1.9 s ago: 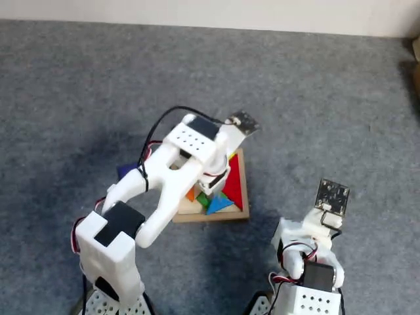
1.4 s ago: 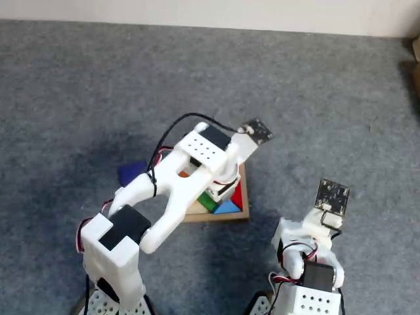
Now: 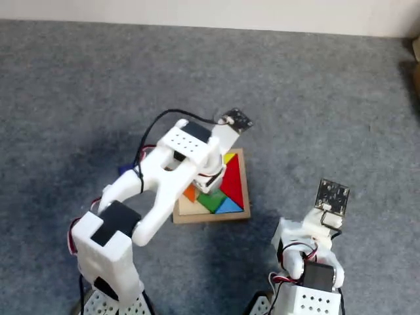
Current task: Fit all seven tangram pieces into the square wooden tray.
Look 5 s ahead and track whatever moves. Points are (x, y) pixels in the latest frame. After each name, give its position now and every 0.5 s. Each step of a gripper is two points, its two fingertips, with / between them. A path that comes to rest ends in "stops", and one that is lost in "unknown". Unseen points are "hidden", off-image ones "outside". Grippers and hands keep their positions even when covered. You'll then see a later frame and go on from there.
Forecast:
purple triangle piece: (129, 175) (129, 175) (129, 175) (129, 175) (129, 175) (129, 174) (128, 172) (127, 171) (132, 168) (161, 174) (192, 179)
left gripper: (205, 191)/(211, 193) (204, 183)/(212, 186) (203, 175)/(214, 180) (168, 172)/(185, 180) (132, 169)/(156, 181) (118, 168)/(143, 180) (118, 167)/(142, 178) (119, 167)/(140, 176) (124, 165)/(144, 174) (154, 170)/(174, 178) (183, 175)/(204, 178)

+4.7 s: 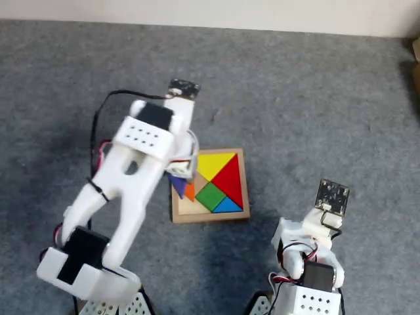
purple triangle piece: (178, 179) (201, 179) (206, 187) (206, 186) (206, 186) (206, 186) hidden hidden hidden (206, 186) (204, 190)
left gripper: (171, 174)/(191, 181) (191, 175)/(212, 175) (195, 180)/(221, 177) (191, 176)/(216, 172) (158, 170)/(183, 165) (125, 177)/(147, 169) (107, 179)/(127, 170) (98, 175)/(116, 166) (92, 173)/(109, 164) stops
right gripper: (286, 222)/(293, 223) (286, 222)/(293, 223) (286, 222)/(293, 223) (286, 222)/(293, 223) (288, 221)/(295, 223) (280, 198)/(287, 198) (251, 190)/(258, 188) (209, 194)/(215, 191) (184, 192)/(189, 189) (190, 180)/(195, 177) (200, 185)/(206, 183)

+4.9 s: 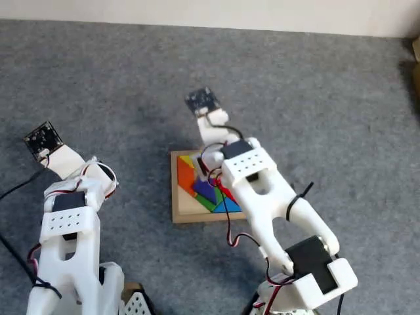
purple triangle piece: (206, 186) (195, 204) (190, 211) (190, 211) hidden hidden hidden hidden hidden (189, 199) (189, 199)
right gripper: (202, 180)/(207, 177) (194, 208)/(199, 204) (191, 217)/(196, 212) (188, 210)/(192, 205) (190, 235)/(194, 231) (188, 230)/(192, 226) (190, 218)/(194, 213) (192, 212)/(197, 207) (193, 210)/(197, 206) (194, 207)/(199, 203) (199, 199)/(204, 195)

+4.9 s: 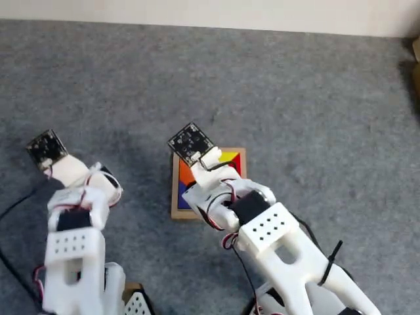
left gripper: (96, 173)/(110, 168) (98, 169)/(112, 169) (102, 167)/(113, 167) (106, 165)/(115, 164) (110, 163)/(116, 161) (110, 173)/(117, 173) (117, 191)/(123, 193) (126, 212)/(133, 213) stops
right gripper: (196, 203)/(200, 198) (211, 184)/(217, 181) (222, 185)/(228, 183) (233, 187)/(239, 184) (243, 188)/(249, 186) (249, 204)/(255, 202) (258, 217)/(264, 216) (270, 222)/(276, 222) (276, 222)/(283, 222) stops

